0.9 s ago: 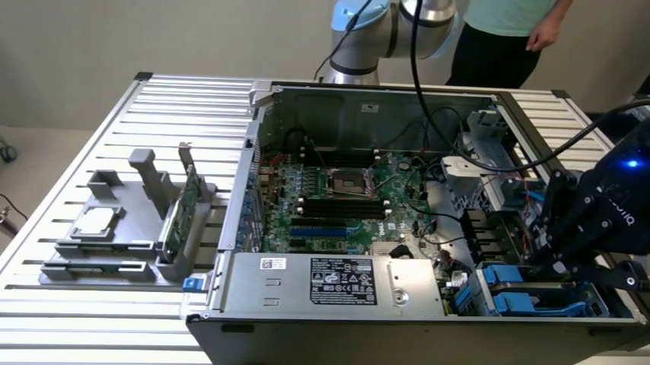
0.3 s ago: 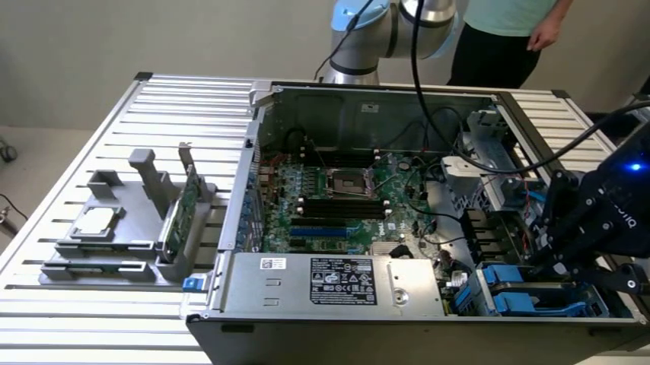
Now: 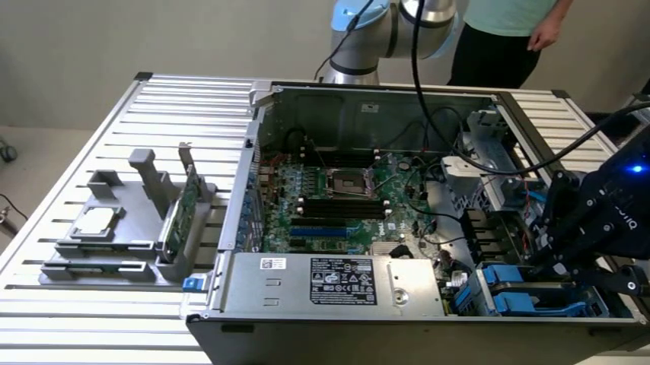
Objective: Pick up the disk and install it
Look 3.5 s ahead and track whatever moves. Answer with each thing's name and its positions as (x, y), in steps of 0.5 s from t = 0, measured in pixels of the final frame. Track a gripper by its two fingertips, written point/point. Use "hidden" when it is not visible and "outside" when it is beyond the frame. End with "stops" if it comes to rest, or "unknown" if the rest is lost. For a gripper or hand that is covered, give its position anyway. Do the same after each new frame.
gripper: (539, 274)/(536, 268) (543, 279)/(534, 260) (542, 279)/(532, 256) (535, 277)/(524, 254) (531, 272)/(525, 258) (528, 266)/(528, 265) stops

